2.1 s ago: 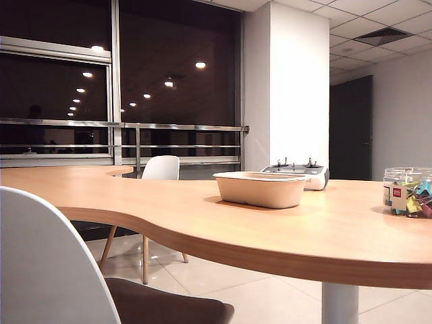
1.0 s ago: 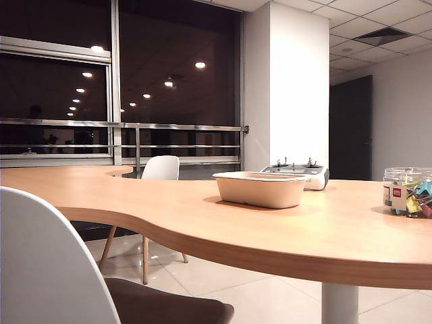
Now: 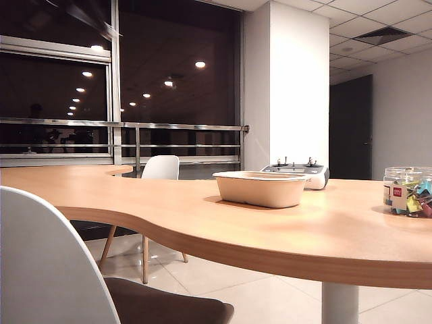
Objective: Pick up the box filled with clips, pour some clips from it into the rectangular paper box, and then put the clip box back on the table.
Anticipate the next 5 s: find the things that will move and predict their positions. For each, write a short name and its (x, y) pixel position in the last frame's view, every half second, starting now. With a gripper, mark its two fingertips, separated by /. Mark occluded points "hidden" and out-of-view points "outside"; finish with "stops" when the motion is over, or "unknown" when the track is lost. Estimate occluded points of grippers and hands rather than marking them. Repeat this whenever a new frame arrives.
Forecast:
rectangular beige paper box: (261, 189) (261, 189) (262, 189) (264, 188) (268, 189) (285, 190) (293, 157) (313, 147) (331, 175) (326, 205) (326, 205)
robot's left gripper: (114, 38)/(115, 37) (195, 110)/(207, 102) (218, 175)/(245, 158) (229, 194)/(256, 177) (241, 200)/(266, 185) (261, 192)/(266, 189) (270, 186)/(271, 185) (289, 157)/(290, 156) (300, 166)/(302, 165) (283, 185)/(310, 175) (288, 134)/(293, 131)

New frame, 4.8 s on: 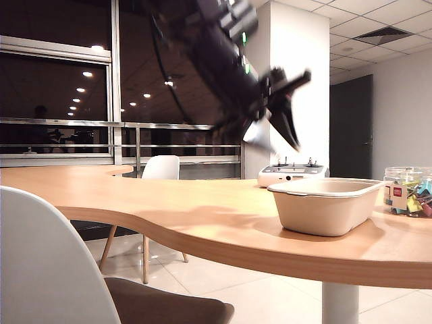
clear plastic jar of binder clips: (410, 192) (410, 192) (410, 192) (410, 192) (409, 174) (379, 133) (332, 138) (340, 141) (339, 142) (321, 131) (322, 123)
robot's left gripper: (286, 157)/(301, 151) (272, 57)/(273, 56) (261, 17)/(263, 16) (261, 17)/(262, 16) stops
robot's right gripper: outside outside (423, 145)/outside (431, 184)/outside outside (357, 103)/(358, 103) (331, 117)/(332, 116) (337, 116)/(337, 115) (315, 115)/(315, 114) (329, 99)/(330, 99) (342, 109)/(344, 108)

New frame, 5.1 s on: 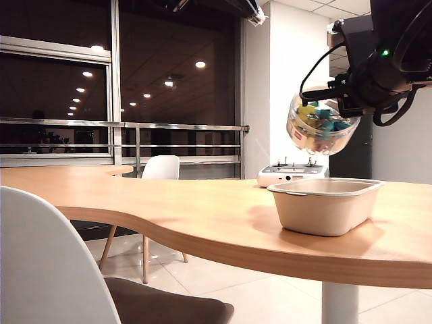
clear plastic jar of binder clips: (323, 122) (352, 142) (345, 131) (335, 138) (359, 124) (396, 92) (422, 134) (424, 183) (421, 199) stops
robot's left gripper: (260, 21)/(261, 20) (260, 21)/(261, 20) (260, 20)/(261, 19) (268, 14)/(269, 13) (272, 11)/(273, 10) (272, 11)/(273, 10) (273, 8)/(274, 7) stops
robot's right gripper: (346, 109)/(347, 109) (349, 112)/(349, 111) (331, 106)/(331, 104) (305, 123)/(305, 122) (333, 96)/(333, 95) (413, 71)/(414, 70) outside outside outside outside outside

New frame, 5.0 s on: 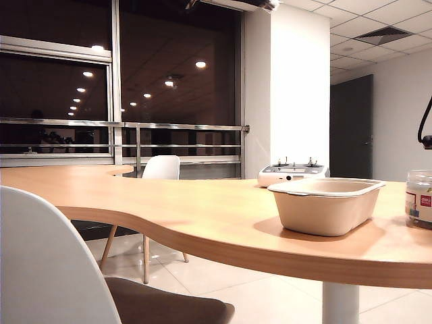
clear plastic jar of binder clips: (422, 199) (410, 175) (385, 129) (358, 121) (348, 145) (344, 132) (331, 121) (329, 122) (331, 124) (363, 142) (357, 141)
robot's right gripper: outside outside (416, 125)/(417, 125) (354, 112)/(355, 112) (352, 121)/(353, 121) (335, 114)/(335, 113) (316, 96)/(316, 95) (333, 79)/(333, 78) (353, 115)/(354, 115) (351, 109)/(351, 108) (338, 114)/(338, 113)

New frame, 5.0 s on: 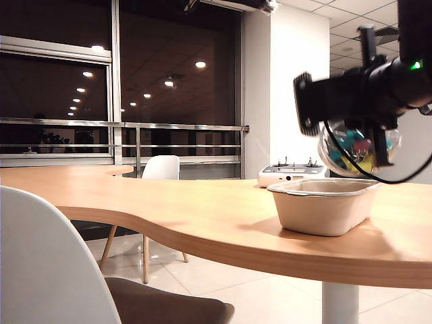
clear plastic jar of binder clips: (359, 143) (330, 111) (343, 131) (333, 124) (337, 134) (342, 142) (345, 138) (369, 99) (421, 106) (418, 178) (415, 198)
robot's right gripper: (338, 113)/(338, 112) (312, 85)/(312, 84) (314, 103)/(314, 102) (309, 95)/(308, 94) (312, 103)/(312, 102) (322, 115)/(322, 114) (338, 110)/(339, 109) (382, 82)/(383, 81) outside outside outside

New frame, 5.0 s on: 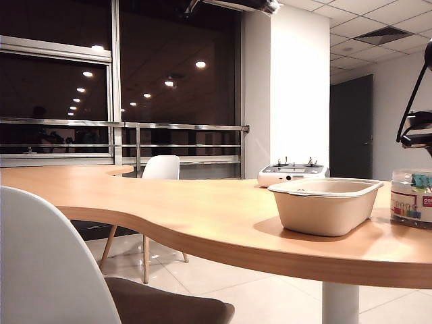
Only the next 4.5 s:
robot's left gripper: (274, 11)/(276, 9) (274, 11)/(276, 9) (272, 5)/(273, 4) outside outside outside (73, 37)/(74, 36) (22, 45)/(23, 44) outside outside
robot's right gripper: outside outside (431, 157)/outside outside outside outside outside outside stops

